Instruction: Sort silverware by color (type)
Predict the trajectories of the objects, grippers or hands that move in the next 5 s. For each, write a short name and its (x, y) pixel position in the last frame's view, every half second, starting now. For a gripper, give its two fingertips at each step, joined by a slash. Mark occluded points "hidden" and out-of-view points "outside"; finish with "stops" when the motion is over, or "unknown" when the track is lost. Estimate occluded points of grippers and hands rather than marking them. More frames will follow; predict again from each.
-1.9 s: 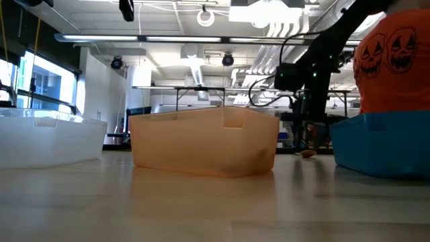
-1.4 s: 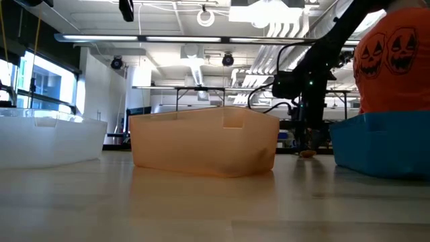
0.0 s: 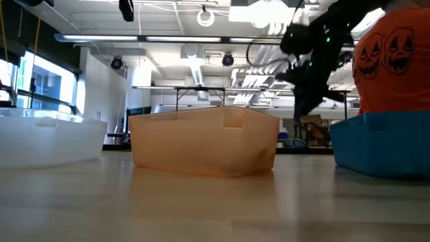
gold spoon: (303, 120) (269, 67) (241, 2) (242, 1) (229, 1) (216, 1) (206, 2) (206, 2) (202, 6) (182, 9) (148, 6)
robot's right gripper: (297, 123)/(297, 123) (271, 74)/(271, 74) outside outside outside outside outside outside outside outside outside/(244, 11)

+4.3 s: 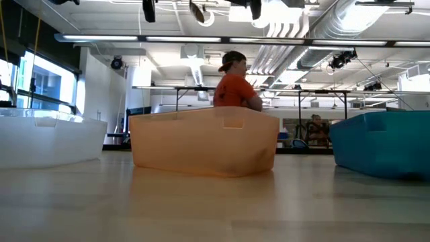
gold spoon: (196, 10) (162, 7) (127, 4) (114, 3) (114, 4) (116, 11) (42, 70) (39, 91) (37, 101) (43, 115) hidden
robot's left gripper: outside outside outside outside outside outside (79, 65)/(79, 64) (67, 96)/(67, 96) (52, 104)/(53, 103) (53, 122)/(53, 122) (58, 140)/(58, 140)
robot's right gripper: outside outside/(243, 10) outside/(244, 13) outside/(245, 15) (237, 0)/(246, 16) (239, 4)/(247, 18) (245, 18)/(254, 31) (247, 28)/(256, 38) (247, 30)/(257, 40) (250, 34)/(260, 44) (252, 36)/(261, 45)

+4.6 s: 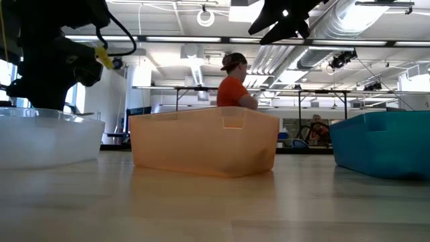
robot's left gripper: (51, 125)/(52, 125) (55, 146)/(55, 146) (48, 158)/(49, 157) (53, 158)/(57, 158) (59, 153)/(65, 151) (42, 141)/(48, 139) (123, 51)/(127, 41) outside outside stops
robot's right gripper: (250, 34)/(260, 44) (252, 37)/(262, 46) (254, 39)/(263, 48) (254, 39)/(263, 48) (254, 39)/(263, 48) (254, 39)/(263, 48) (253, 39)/(263, 48) (241, 14)/(248, 30) outside stops

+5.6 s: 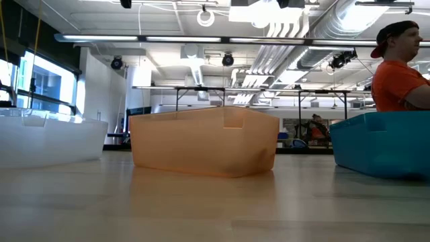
robot's left gripper: outside outside outside outside (151, 83)/(158, 80) (150, 132)/(156, 131) (152, 144)/(157, 144) (149, 148)/(154, 149) (151, 151)/(154, 151) (154, 141)/(154, 141) (156, 108)/(157, 108)
robot's right gripper: outside outside outside outside outside outside outside stops

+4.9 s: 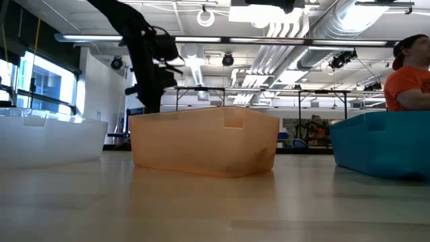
gold spoon: hidden (153, 92) (157, 34) (173, 12) (180, 5) (172, 9) (113, 25) (52, 54) (46, 84) (46, 104) (40, 128)
robot's left gripper: (156, 116)/(156, 116) (162, 74)/(162, 74) (156, 2)/(156, 2) outside outside outside outside (33, 19)/(33, 19) (43, 55)/(43, 55) (44, 81)/(44, 81) (34, 114)/(34, 114)
robot's right gripper: outside/(245, 1) outside/(245, 1) outside/(245, 2) outside/(238, 6) outside outside outside outside outside outside outside/(239, 2)

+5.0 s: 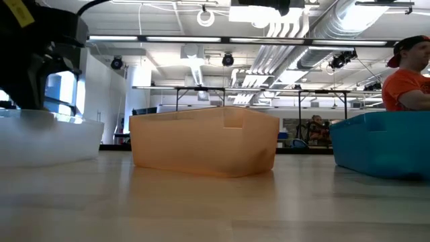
gold spoon: (40, 128) (43, 139) (46, 140) (41, 145) (28, 155) (22, 158) stops
robot's left gripper: (34, 114)/(34, 114) (35, 133)/(35, 133) (39, 134)/(39, 134) (37, 135)/(34, 135) (38, 135)/(27, 136) (48, 115)/(34, 114) (130, 17)/(126, 3) outside outside outside outside

